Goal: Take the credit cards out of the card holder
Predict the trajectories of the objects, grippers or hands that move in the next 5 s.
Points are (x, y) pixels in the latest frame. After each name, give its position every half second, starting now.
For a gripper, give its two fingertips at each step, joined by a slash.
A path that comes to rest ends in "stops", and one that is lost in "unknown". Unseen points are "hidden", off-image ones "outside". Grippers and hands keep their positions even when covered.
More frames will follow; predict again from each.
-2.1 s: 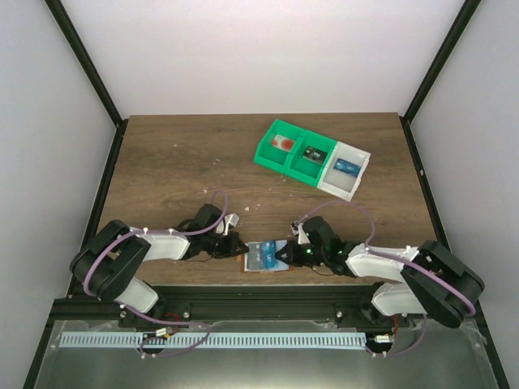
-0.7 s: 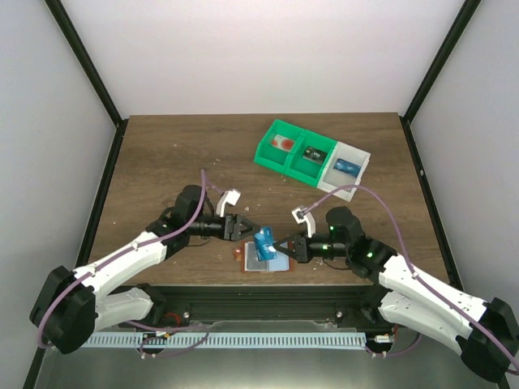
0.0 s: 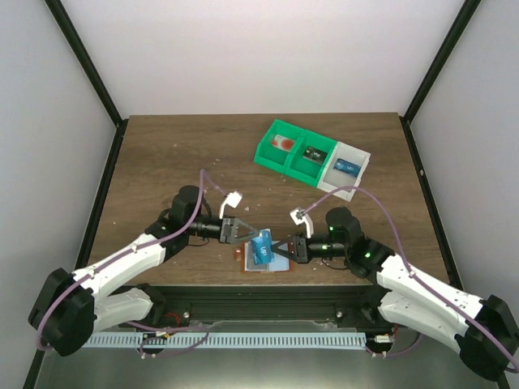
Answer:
blue credit card: (262, 246) (261, 230) (260, 213) (259, 209) (259, 208) (276, 188) (321, 178) (344, 168) (346, 168) (348, 164) (347, 164)
robot's left gripper: (259, 233)/(259, 233) (255, 219)/(255, 219) (248, 204)/(248, 204) (246, 201)/(246, 201) (244, 203)/(245, 200) (230, 200)/(244, 194) (222, 209)/(241, 212) (225, 215)/(243, 221) (224, 214)/(242, 221) (219, 210)/(239, 217) (218, 209)/(237, 216)
robot's right gripper: (272, 248)/(273, 247) (270, 236)/(276, 238) (264, 222)/(267, 226) (261, 220)/(262, 221) (262, 219)/(262, 219) (278, 202)/(278, 202) (319, 186)/(319, 186) (346, 172)/(346, 172) (348, 173)/(348, 173) (348, 168)/(349, 168) (348, 167)/(348, 168)

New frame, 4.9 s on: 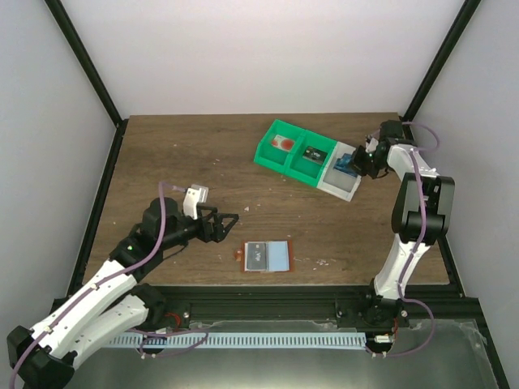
robot's left gripper: (218, 210)/(238, 217) (216, 209)/(237, 216) (216, 209)/(236, 216) (215, 210)/(236, 216) (216, 214)/(238, 216) (224, 223)/(242, 221) (235, 235)/(249, 231) (243, 243)/(254, 237) (242, 244)/(254, 237) (246, 239)/(256, 231) (244, 248)/(254, 239)
robot's right gripper: (348, 167)/(348, 167) (347, 166)/(348, 166) (348, 162)/(351, 164) (348, 160)/(355, 165) (351, 154)/(360, 161) (323, 169)/(331, 175) (283, 209)/(290, 212) (265, 242)/(271, 243) (267, 253)/(274, 254) (263, 254)/(269, 255) (263, 256)/(267, 257)

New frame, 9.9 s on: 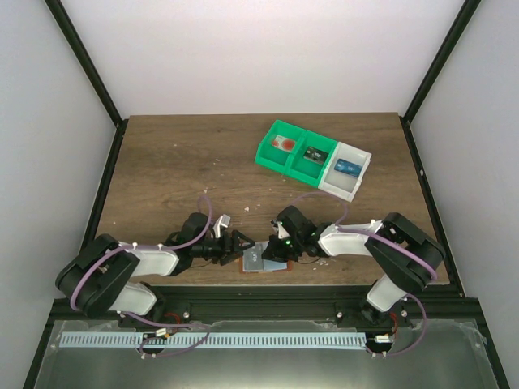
robot's left gripper: (244, 252)/(255, 243) (244, 252)/(255, 243) (246, 252)/(256, 243) (247, 250)/(257, 241) (250, 250)/(259, 242) (250, 251)/(261, 243) (250, 250)/(261, 243) (253, 249)/(263, 241) (255, 249)/(265, 242) (252, 251)/(263, 243) (248, 254)/(260, 245)

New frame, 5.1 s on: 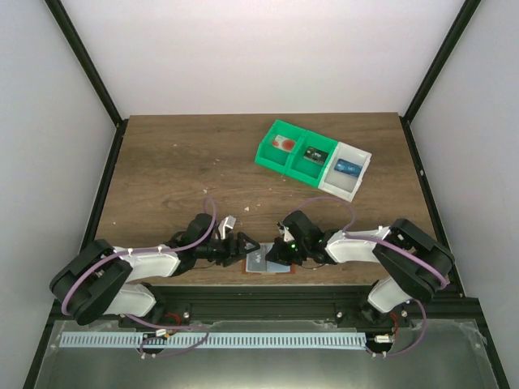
black credit card: (257, 258) (257, 258) (257, 258) (257, 258) (258, 257) (260, 256) (263, 255) (268, 256) (274, 257) stops
robot's left gripper: (247, 254)/(259, 246) (248, 253)/(260, 245) (249, 255)/(261, 246) (250, 255)/(261, 246) (250, 255)/(261, 245) (252, 252)/(263, 242) (259, 251)/(268, 242) (264, 250)/(274, 241) (273, 252)/(283, 244) (265, 254)/(271, 249) (266, 256)/(271, 253)
robot's right gripper: (267, 258)/(267, 258) (266, 258)/(266, 258) (266, 258)/(266, 258) (266, 258)/(266, 258) (266, 258)/(267, 258) (265, 257)/(267, 258) (266, 257)/(269, 258) (270, 249)/(276, 250) (287, 248)/(294, 250) (284, 251)/(289, 252) (282, 255)/(287, 257)

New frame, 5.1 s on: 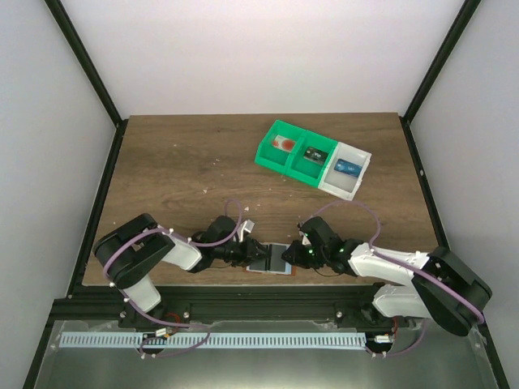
black credit card: (277, 259) (275, 258) (272, 256) (261, 250) (249, 236) (237, 225) (240, 229) stops
robot's left gripper: (267, 256)/(271, 254) (269, 255)/(270, 255) (268, 254)/(268, 254) (256, 250)/(256, 250) (243, 234)/(243, 234) (231, 225)/(231, 225) (233, 228)/(233, 228) (233, 228)/(233, 228) (233, 229)/(233, 229) (233, 229)/(233, 229) (230, 233)/(232, 220)
robot's right gripper: (283, 256)/(286, 257) (282, 256)/(284, 257) (282, 256)/(284, 257) (282, 256)/(284, 256) (276, 236)/(281, 234) (256, 239)/(260, 230) (250, 239)/(252, 228) (248, 246)/(248, 233) (247, 243)/(248, 231) (245, 239)/(245, 234) (244, 232)/(244, 232)

